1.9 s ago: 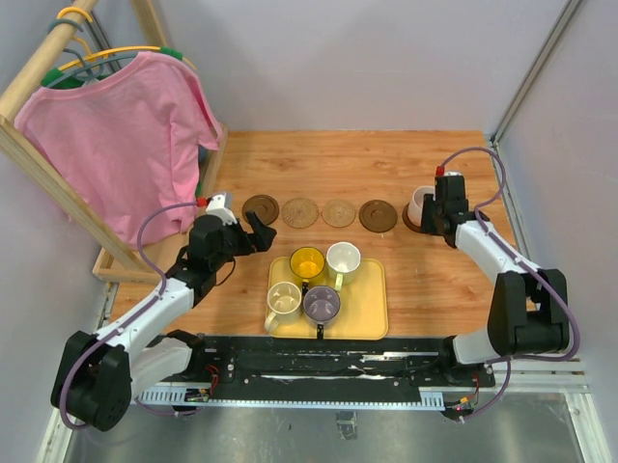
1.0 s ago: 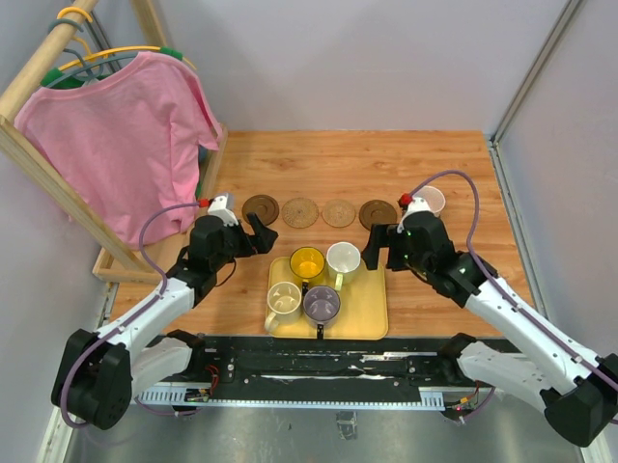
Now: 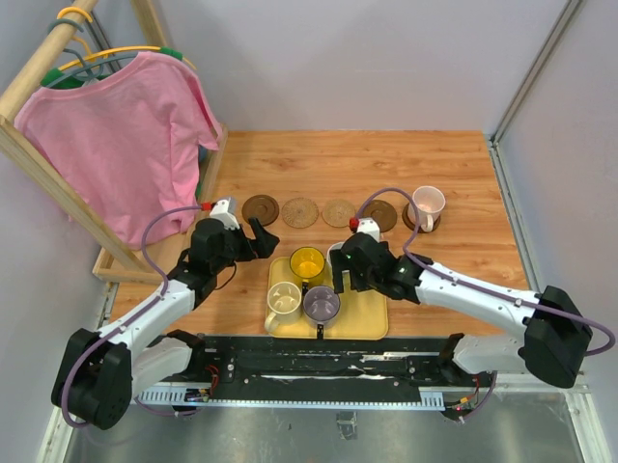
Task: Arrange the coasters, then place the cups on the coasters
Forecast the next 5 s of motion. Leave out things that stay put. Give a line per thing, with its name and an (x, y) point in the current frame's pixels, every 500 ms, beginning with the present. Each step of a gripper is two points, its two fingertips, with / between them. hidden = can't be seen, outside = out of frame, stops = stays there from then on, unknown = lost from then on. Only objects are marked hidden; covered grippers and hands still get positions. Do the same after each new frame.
light green mug with white inside: (343, 263) (343, 263) (343, 263) (344, 263) hidden hidden hidden (382, 200) stops
robot's right gripper: (335, 281)/(368, 275) (349, 280)/(384, 276) (348, 289)/(375, 284) (350, 286)/(364, 282) (353, 284)/(358, 282) (360, 267)/(365, 265) (385, 232)/(390, 231) (385, 220)/(390, 220) (382, 219)/(386, 218) stops

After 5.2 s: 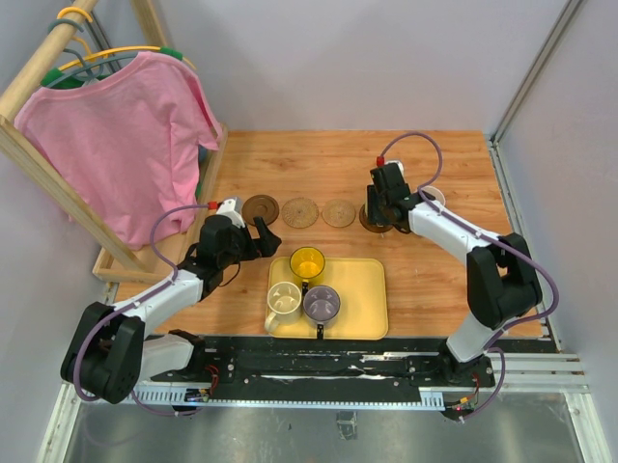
robot's left gripper: (253, 242)/(280, 239) (253, 239)/(279, 236) (254, 238)/(280, 238) (252, 247)/(278, 245) (252, 253)/(277, 250) (251, 256)/(277, 253) (252, 258)/(277, 255) (252, 259)/(277, 255) (252, 261)/(277, 258) (252, 261)/(277, 257) (253, 251)/(279, 247)
robot's right gripper: (374, 218)/(389, 217) (373, 216)/(401, 216) (349, 252)/(383, 244) (322, 297)/(354, 280) (317, 325)/(350, 306) (316, 326)/(350, 308) (335, 329)/(366, 314) (332, 332)/(344, 325) (338, 331)/(342, 329) (362, 303)/(366, 301) (353, 243)/(358, 243)

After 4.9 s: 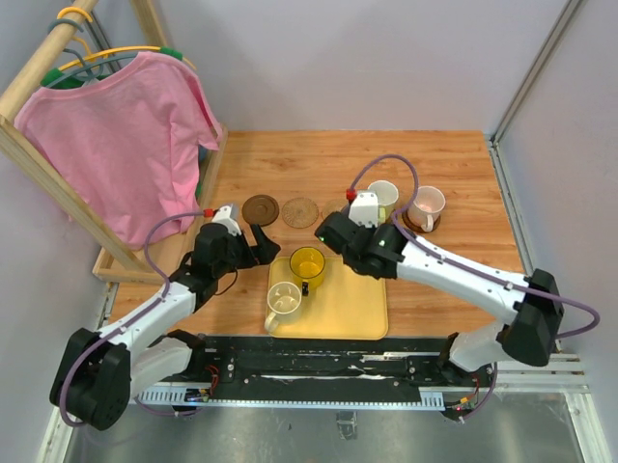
robot's left gripper: (252, 250)/(279, 246) (252, 249)/(279, 245) (251, 245)/(278, 240) (250, 246)/(277, 241) (251, 248)/(278, 243) (251, 249)/(278, 244) (251, 249)/(278, 244) (251, 245)/(278, 241) (264, 244)/(289, 246) (284, 266)/(309, 275) (287, 271)/(314, 280)
robot's right gripper: (356, 250)/(361, 250) (342, 217)/(347, 216) (339, 216)/(343, 215) (337, 219)/(341, 219) (338, 220)/(342, 220) (337, 222)/(341, 222) (335, 229)/(349, 229) (326, 219)/(351, 219) (336, 221)/(369, 221) (340, 225)/(374, 225) (342, 226)/(376, 226)

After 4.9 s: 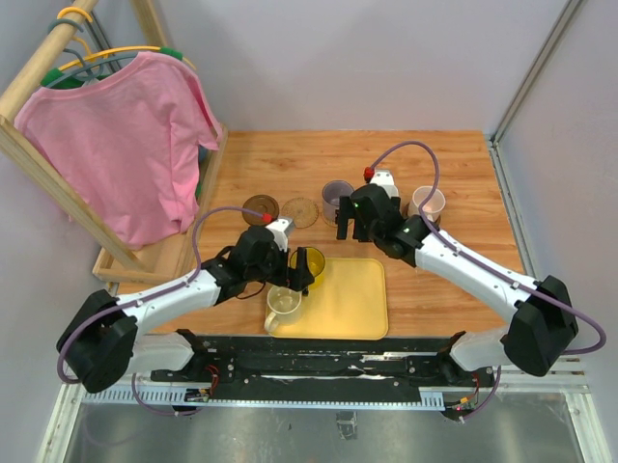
yellow mug with black handle: (307, 266) (309, 265) (317, 263) (317, 263) (311, 252) (308, 230) (295, 211) (292, 204) (295, 201) stops
yellow tray: (327, 298) (327, 298) (326, 295) (326, 294) (324, 288) stops
robot's left gripper: (288, 270)/(314, 279) (292, 272)/(315, 281) (303, 275)/(307, 276) (303, 275)/(307, 276) (298, 266)/(301, 267) (297, 243)/(301, 245) (286, 227)/(290, 227) (285, 218)/(289, 218) (290, 214)/(294, 213) stops
robot's right gripper: (341, 226)/(375, 226) (343, 225)/(377, 225) (343, 226)/(377, 227) (343, 226)/(377, 227) (343, 225)/(377, 226) (360, 247)/(388, 247) (370, 265)/(385, 265) (372, 274)/(382, 274) (378, 279)/(379, 279) (380, 285)/(381, 285) (379, 286)/(380, 286)

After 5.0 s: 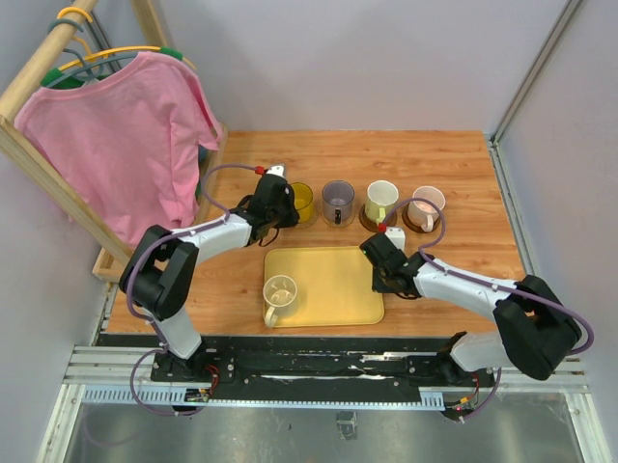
robot's left gripper: (293, 215)/(297, 215) (294, 215)/(298, 214) (292, 213)/(301, 211) (285, 215)/(306, 212) (282, 217)/(309, 214) (288, 218)/(315, 215) (292, 221)/(318, 218) (291, 224)/(319, 221) (270, 231)/(300, 228) (258, 266)/(289, 267) (249, 301)/(281, 305)
robot's right gripper: (379, 286)/(380, 286) (379, 286)/(380, 286) (379, 286)/(380, 286) (379, 286)/(380, 286) (379, 286)/(380, 286) (379, 286)/(380, 286) (379, 286)/(380, 286) (379, 286)/(380, 286) (379, 288)/(380, 288) (370, 292)/(392, 293) (364, 293)/(398, 294)

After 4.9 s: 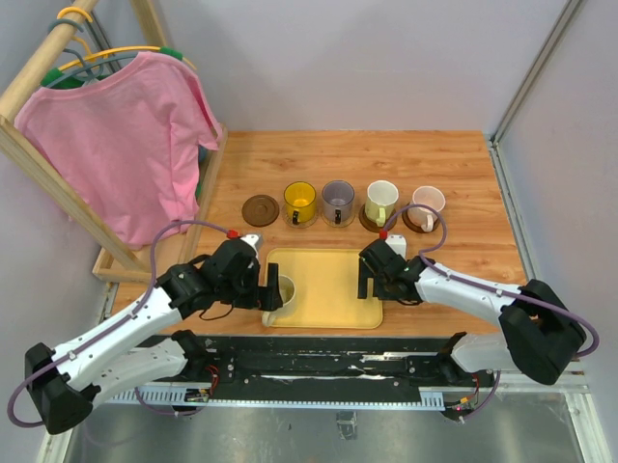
cream mug: (279, 296) (279, 296) (279, 296) (281, 294) (286, 282) (290, 267) (295, 251) (264, 219) (250, 197) (255, 200) (258, 201)
robot's left gripper: (249, 299)/(282, 302) (251, 311)/(279, 315) (265, 312)/(279, 313) (275, 313)/(282, 313) (278, 311)/(283, 311) (283, 296)/(288, 297) (287, 266)/(292, 267) (256, 231)/(262, 231) (244, 209)/(249, 208) (251, 213)/(256, 212) (253, 211)/(257, 211)
robot's right gripper: (364, 293)/(398, 294) (364, 293)/(398, 294) (364, 293)/(398, 294) (365, 293)/(398, 294) (365, 293)/(398, 294) (365, 293)/(398, 294) (366, 293)/(399, 294) (376, 297)/(410, 298) (384, 288)/(419, 290) (386, 283)/(421, 285) (386, 283)/(421, 286)

